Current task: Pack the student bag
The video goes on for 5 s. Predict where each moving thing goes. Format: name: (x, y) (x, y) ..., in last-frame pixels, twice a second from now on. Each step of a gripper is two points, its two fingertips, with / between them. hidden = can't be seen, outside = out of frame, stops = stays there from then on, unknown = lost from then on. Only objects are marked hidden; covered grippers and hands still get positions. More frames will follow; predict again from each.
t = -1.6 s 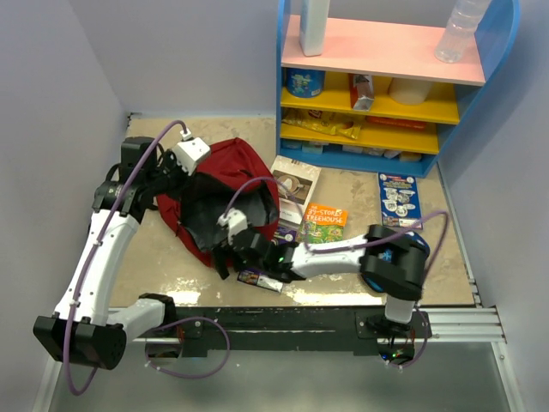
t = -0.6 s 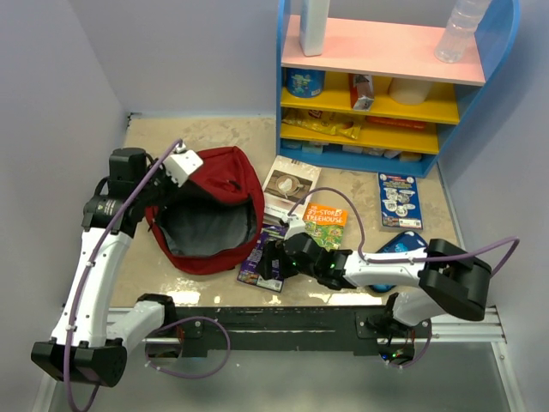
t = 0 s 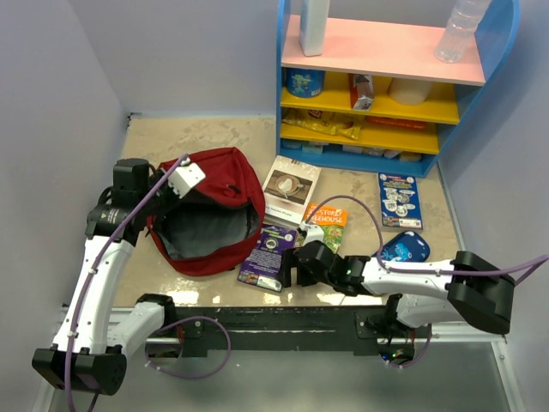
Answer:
purple book: (267, 258) (267, 258) (267, 258) (261, 260) (249, 264) (245, 265) (244, 266) (241, 269) stops
orange and green Treehouse book: (323, 235) (327, 236) (331, 237) stops
robot's left gripper: (171, 194)/(171, 194) (173, 196)/(173, 196) (174, 197)/(174, 197) (177, 199)/(177, 199) stops
robot's right gripper: (277, 277)/(300, 272) (265, 243)/(288, 240) (281, 242)/(304, 241) (259, 246)/(280, 246) (250, 245)/(266, 247) (259, 231)/(278, 228) (259, 246)/(272, 239) (260, 242)/(260, 242) (278, 246)/(279, 246) (263, 241)/(272, 235) (248, 240)/(255, 233)

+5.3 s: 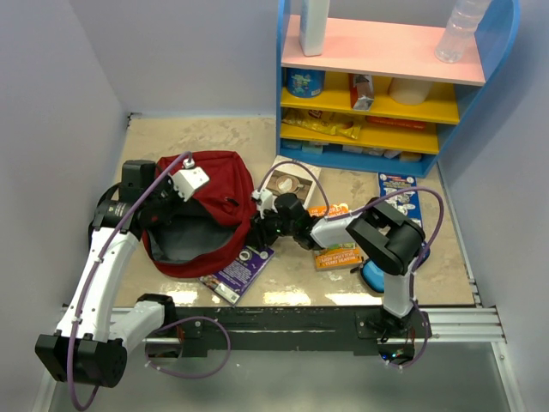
red backpack: (200, 215) (201, 212) (201, 212) (201, 213) (207, 214) (213, 216) stops
purple book: (238, 270) (244, 268) (267, 259) (269, 240) (259, 230) (264, 238) (280, 239) (289, 239) (289, 239) (286, 238) (284, 226)
robot's left gripper: (179, 202)/(179, 203) (179, 202)/(179, 202) (179, 202)/(179, 202) (186, 198)/(186, 198) (203, 194)/(203, 194) (217, 192)/(217, 192) (217, 197)/(217, 197) stops
robot's right gripper: (244, 242)/(249, 237) (260, 239)/(260, 239) (292, 240)/(293, 240) (288, 200)/(289, 200) (262, 203)/(263, 203) (243, 196)/(243, 196) (260, 202)/(285, 197) (295, 251)/(318, 256) (286, 251)/(307, 260) (274, 255)/(295, 261) (285, 237)/(294, 242)

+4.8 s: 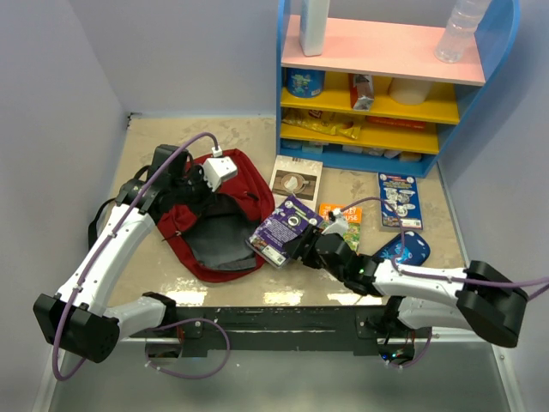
purple book: (285, 230) (282, 221) (271, 227) (239, 264) (220, 270) (224, 233) (222, 219) (219, 201) (219, 216) (217, 216) (212, 215)
robot's left gripper: (216, 200)/(216, 200) (216, 200)/(216, 200) (217, 200)/(217, 200) (218, 196)/(218, 196) (218, 201)/(218, 201) (221, 219)/(221, 219) (224, 223)/(224, 223) (224, 225)/(224, 225) (225, 221)/(225, 221) stops
robot's right gripper: (283, 244)/(297, 250) (284, 243)/(293, 247) (279, 236)/(281, 237) (250, 268)/(252, 268) (237, 273)/(238, 273) (240, 233)/(242, 235) (232, 215)/(234, 217) (210, 208)/(213, 211) (227, 217)/(248, 223) (237, 249)/(241, 249) (225, 235)/(236, 234)

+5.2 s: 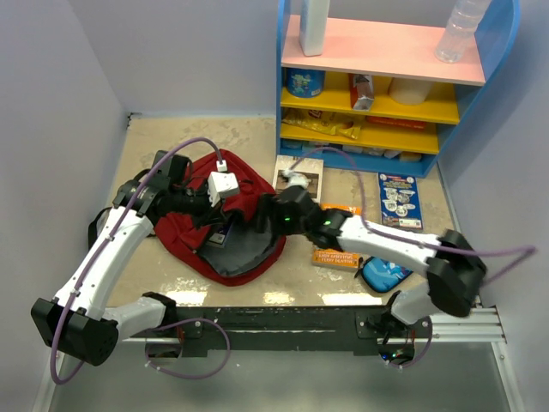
orange and green Treehouse book: (337, 236) (337, 236) (332, 234) (324, 229) (320, 238) (308, 237) (279, 252) (258, 249) (241, 223) (222, 225) (215, 228)
white book with coffee cup cover: (297, 189) (297, 189) (293, 188) (286, 188) stops
robot's right gripper: (253, 222)/(278, 223) (340, 215)/(366, 228) (337, 229)/(359, 241) (340, 229)/(341, 229) (339, 230)/(339, 230) (327, 229)/(328, 230) (296, 241)/(297, 242) (274, 238)/(274, 239) (262, 210)/(262, 211) (227, 217)/(228, 217) (232, 225)/(237, 226)

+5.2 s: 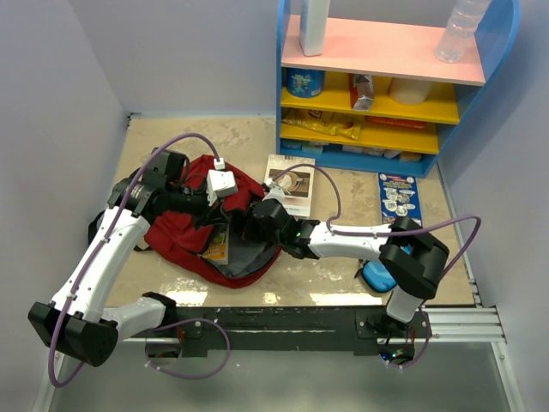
white book with coffee cup cover: (288, 188) (288, 188) (288, 188) (288, 188) (290, 187) (301, 182) (306, 206) (315, 235) (323, 250) stops
robot's right gripper: (235, 229)/(235, 230) (224, 243)/(233, 243) (293, 199)/(304, 205) (306, 210)/(313, 214) (303, 210)/(305, 211) (315, 191)/(316, 191) (321, 204)/(321, 204) (326, 194)/(326, 194) (316, 207)/(340, 212) (317, 216)/(343, 209) (307, 233)/(332, 220)

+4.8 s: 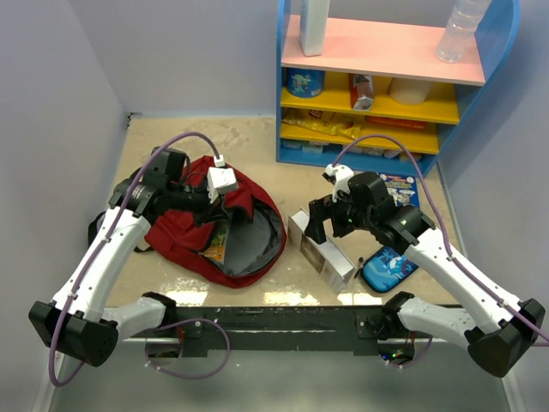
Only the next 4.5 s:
white book with coffee cup cover: (323, 250) (323, 250) (323, 250) (321, 247) (317, 223) (289, 259) (265, 254) (247, 227) (243, 223) (231, 229)
robot's right gripper: (306, 231)/(332, 219) (304, 236)/(329, 223) (299, 248)/(323, 234) (310, 237)/(322, 230) (312, 211)/(326, 208) (292, 245)/(301, 246) (269, 238)/(275, 245) (256, 208)/(257, 216) (251, 188)/(256, 194) (236, 204)/(242, 211)

